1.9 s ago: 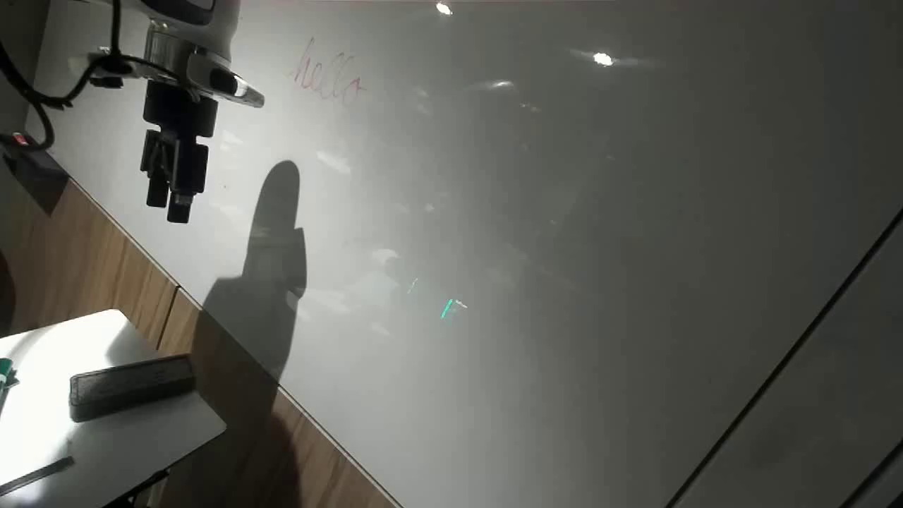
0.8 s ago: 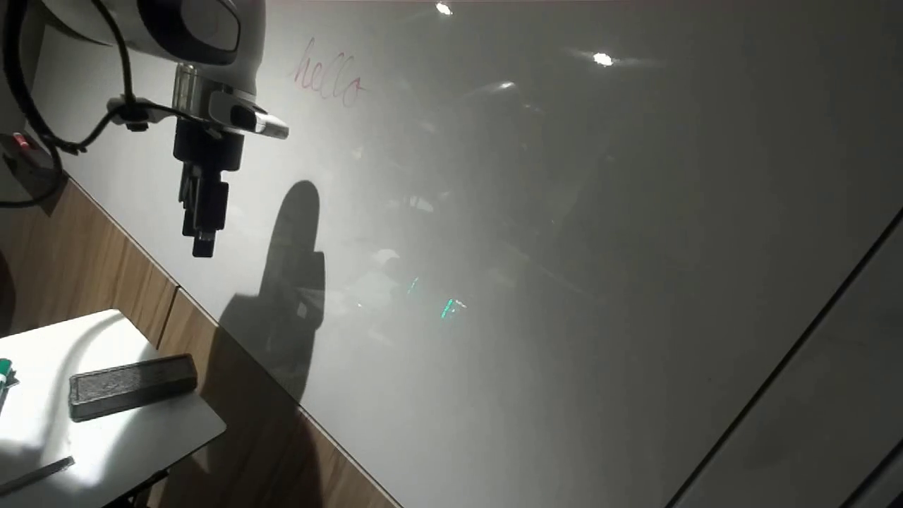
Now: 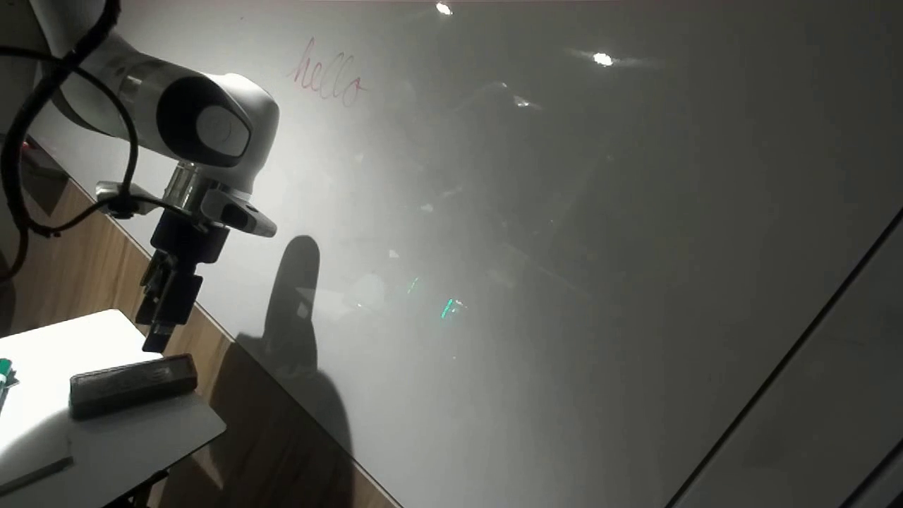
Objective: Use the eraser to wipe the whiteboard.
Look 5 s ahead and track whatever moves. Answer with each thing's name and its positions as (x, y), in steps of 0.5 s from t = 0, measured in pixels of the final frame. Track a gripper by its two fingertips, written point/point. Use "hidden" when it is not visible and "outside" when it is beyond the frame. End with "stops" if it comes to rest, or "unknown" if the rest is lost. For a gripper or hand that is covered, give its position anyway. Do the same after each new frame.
black whiteboard eraser: (133, 387) (133, 387) (133, 387) (133, 387) (131, 395) (163, 346) (219, 258) (275, 169) (312, 116) (340, 80) (360, 70)
gripper: (155, 350)/(145, 325) (158, 366)/(142, 336) (182, 379)/(161, 345) (170, 393)/(148, 356) (159, 397)/(147, 375) (171, 382)/(159, 361) (236, 254)/(221, 240) (296, 152)/(282, 141) (321, 111)/(310, 100) (349, 65)/(339, 55) (367, 54)/(357, 45)

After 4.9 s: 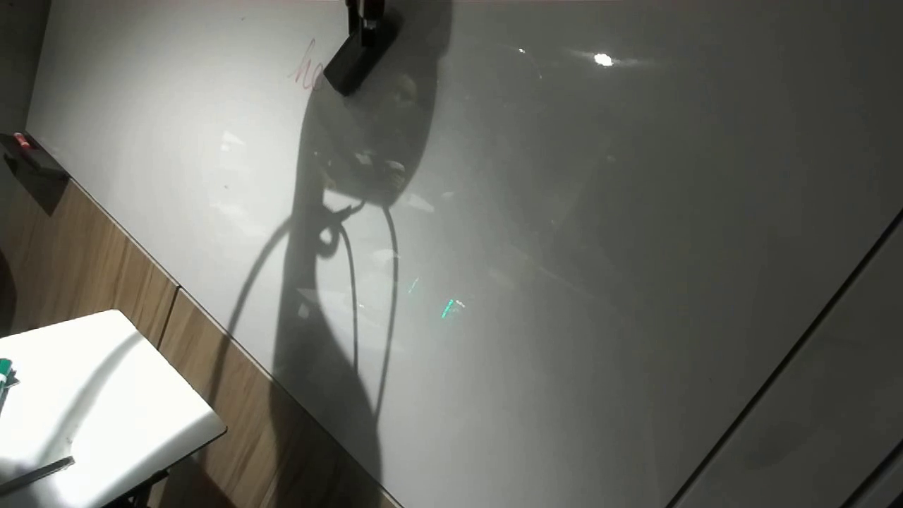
black whiteboard eraser: (361, 54) (355, 115) (352, 143) (343, 108) (327, 81) (309, 57) (292, 33) (300, 62) (312, 99) (310, 151) (237, 232)
gripper: (368, 47)/(358, 38) (360, 104)/(351, 95) (356, 134)/(348, 125) (350, 108)/(342, 100) outside outside (295, 15)/(288, 5) (299, 61)/(292, 53) (315, 84)/(308, 79) (320, 139)/(312, 134) (243, 220)/(233, 212)

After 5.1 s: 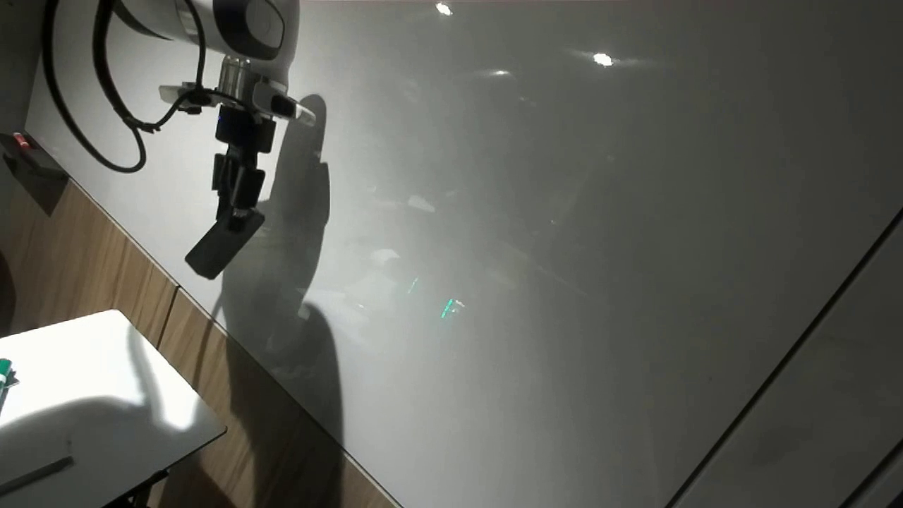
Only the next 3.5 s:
black whiteboard eraser: (226, 243) (125, 326) (116, 346) (113, 361) (111, 373) stops
gripper: (234, 231)/(224, 223) (147, 308)/(136, 299) (94, 361)/(82, 349) (141, 351)/(125, 336) (155, 349)/(130, 327) (174, 315)/(152, 290) (217, 224)/(190, 202) (219, 172)/(191, 156)

